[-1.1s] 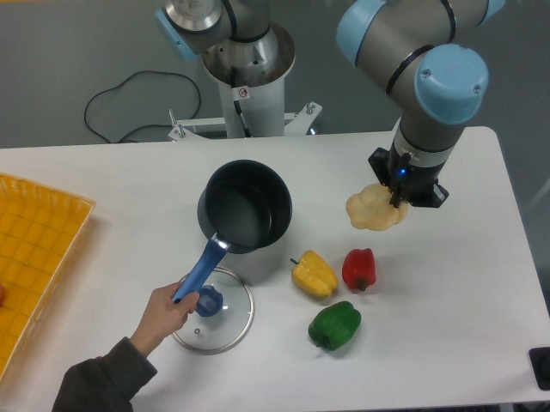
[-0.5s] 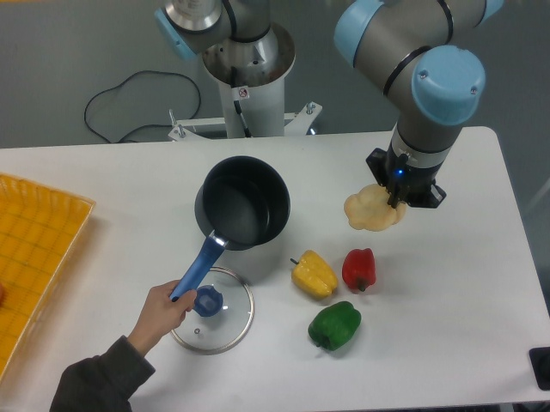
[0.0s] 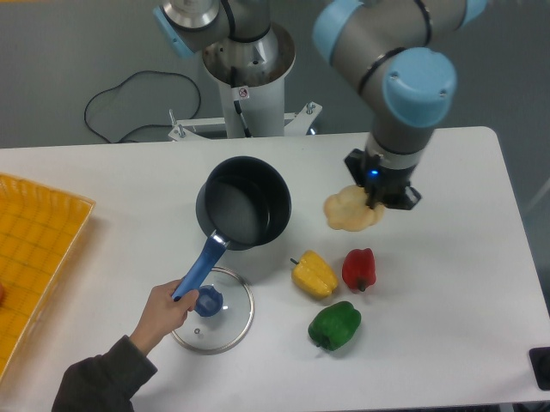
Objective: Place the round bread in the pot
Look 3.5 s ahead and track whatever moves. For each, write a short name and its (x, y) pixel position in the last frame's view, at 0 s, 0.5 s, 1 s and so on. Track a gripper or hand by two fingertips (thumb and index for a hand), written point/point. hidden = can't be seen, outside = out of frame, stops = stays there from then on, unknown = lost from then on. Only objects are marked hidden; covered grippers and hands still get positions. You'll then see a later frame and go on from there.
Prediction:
round bread: (353, 209) (292, 205) (249, 196) (246, 200) (257, 228) (255, 264) (302, 357) (431, 368)
dark pot with blue handle: (240, 208) (242, 209) (238, 208) (234, 209) (233, 218) (230, 251) (282, 333) (416, 342)
human hand: (196, 293)/(182, 280) (198, 293)/(183, 282) (191, 292)/(178, 281) (187, 293)/(174, 281) (183, 300)/(171, 289) (167, 335)/(156, 326) (184, 406)/(174, 404) (330, 409)/(320, 395)
gripper: (376, 204)/(376, 204) (309, 198)/(309, 198) (264, 187)/(264, 187) (265, 190)/(256, 181) (266, 205)/(249, 189) (287, 211)/(252, 180) (349, 201)/(308, 176) (396, 206)/(355, 179)

